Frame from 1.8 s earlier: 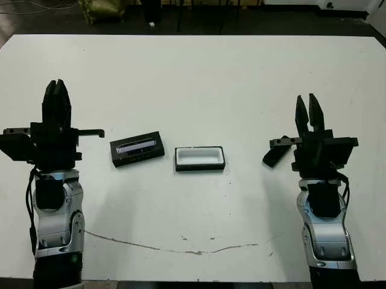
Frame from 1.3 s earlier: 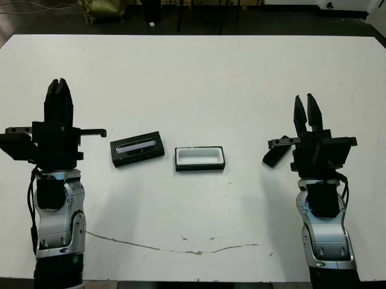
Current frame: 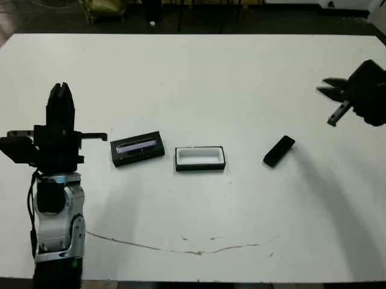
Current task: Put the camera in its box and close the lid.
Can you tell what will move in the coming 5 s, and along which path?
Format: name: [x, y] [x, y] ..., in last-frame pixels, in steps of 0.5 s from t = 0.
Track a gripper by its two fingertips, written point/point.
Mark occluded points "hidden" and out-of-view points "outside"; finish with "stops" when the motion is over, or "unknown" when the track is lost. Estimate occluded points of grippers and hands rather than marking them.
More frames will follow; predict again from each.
slim black camera: [279, 151] [279, 151] [279, 151] [279, 151] [279, 151] [276, 150] [272, 149] [264, 148] [257, 147] stops
right gripper: [316, 88]/[322, 80] [309, 112]/[312, 104] [300, 141]/[301, 133] [302, 149]/[303, 141] [297, 154]/[298, 147] [289, 150]/[290, 144] [279, 146]/[280, 140] [266, 142]/[266, 135] [257, 136]/[257, 130] [264, 126]/[267, 121] [271, 116]/[276, 111]

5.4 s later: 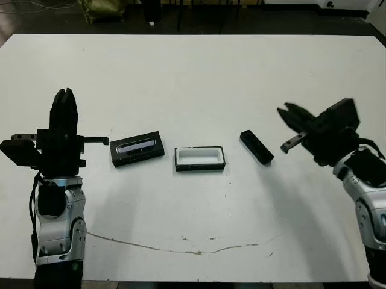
slim black camera: [257, 147] [257, 147] [257, 147] [257, 147] [257, 147] [257, 147] [257, 143] [259, 121] [262, 99] [246, 91] [221, 109]
right gripper: [277, 108]/[284, 104] [257, 136]/[281, 113] [250, 146]/[280, 117] [246, 152]/[280, 119] [245, 155]/[277, 129] [244, 159]/[273, 139] [245, 158]/[270, 143] [251, 136]/[270, 124] [258, 115]/[271, 104] [249, 106]/[258, 92] [230, 122]/[234, 103]

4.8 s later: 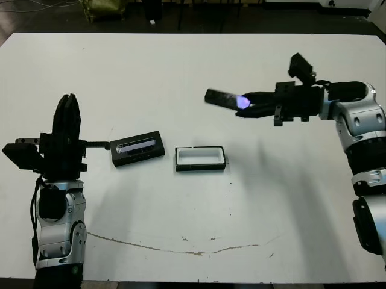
slim black camera: [227, 101] [211, 122] [208, 143] [204, 148] [203, 151] [201, 152] [200, 153] [198, 153] [197, 154] [200, 155] [200, 155]
left gripper: [66, 95]/[72, 93] [70, 95]/[76, 93] [73, 94]/[79, 94] [74, 95]/[80, 95] [75, 96]/[81, 95] [75, 96]/[81, 95] [75, 96]/[81, 95] [75, 99]/[81, 98] stops
right gripper: [235, 114]/[241, 96] [223, 134]/[224, 114] [220, 152]/[218, 134] [218, 156]/[214, 139] [216, 158]/[212, 141] [214, 159]/[210, 142] [212, 160]/[209, 143] [210, 160]/[207, 143] [209, 161]/[206, 144] [203, 173]/[192, 142] [206, 167]/[198, 124]

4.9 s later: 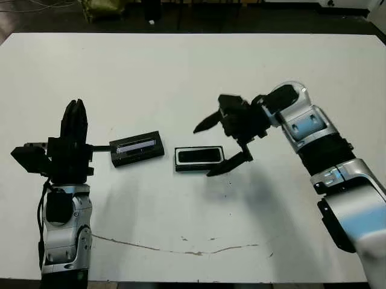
left gripper: [74, 100]/[80, 99] [75, 101]/[81, 99] [76, 100]/[83, 99] [77, 100]/[83, 99] [77, 100]/[83, 99] [76, 100]/[82, 99] [76, 100]/[82, 100] [77, 101]/[83, 101] [67, 92]/[74, 92] [66, 68]/[74, 74] [110, 85]/[121, 114]
right gripper: [206, 175]/[193, 132] [204, 133]/[217, 88] [214, 117]/[228, 97] [209, 122]/[215, 111] [205, 131]/[209, 123] [207, 142]/[211, 135] [214, 146]/[218, 139] [221, 149]/[225, 142] [275, 112]/[283, 107] [314, 107]/[322, 103] [311, 109]/[320, 106]

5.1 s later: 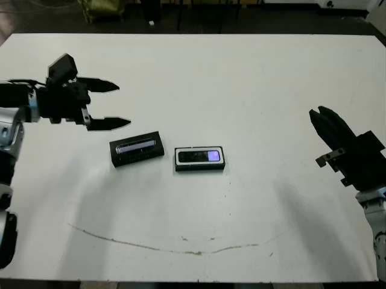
black box lid: [138, 149] [138, 149] [138, 149] [138, 149] [138, 149] [138, 149] [138, 149] [138, 149] [137, 148] [137, 146] [143, 137]
left gripper: [119, 89]/[131, 122] [131, 105]/[134, 141] [134, 115]/[136, 150] [139, 124]/[142, 158] [140, 127]/[145, 161] [138, 129]/[143, 164] [135, 134]/[139, 168] [130, 137]/[136, 169] [125, 139]/[133, 168] [123, 139]/[132, 158] [127, 133]/[137, 151]
right gripper: [310, 110]/[319, 107] [310, 111]/[319, 108] [307, 113]/[316, 109] [306, 115]/[315, 111] [304, 116]/[313, 112] [304, 116]/[313, 112] [304, 117]/[312, 113] stops

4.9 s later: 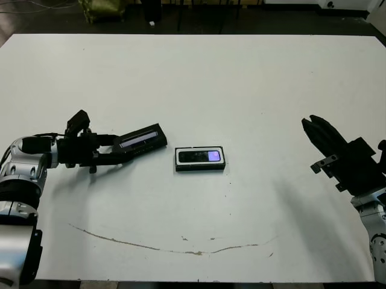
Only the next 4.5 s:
black box lid: [139, 143] [159, 113] [182, 133] [184, 139] [186, 145] [183, 145] [181, 143] [187, 146] [192, 149] [196, 150]
left gripper: [124, 140]/[134, 157] [139, 107]/[149, 129] [162, 123]/[169, 149] [165, 131]/[173, 155] [168, 140]/[177, 161] [166, 142]/[175, 163] [165, 144]/[174, 164] [169, 145]/[177, 166] [174, 145]/[181, 168] [178, 146]/[185, 170]
right gripper: [302, 119]/[311, 115] [301, 120]/[309, 116] [299, 120]/[308, 117] [299, 122]/[307, 118] [298, 123]/[306, 119] [298, 124]/[306, 120] [297, 125]/[304, 121] stops

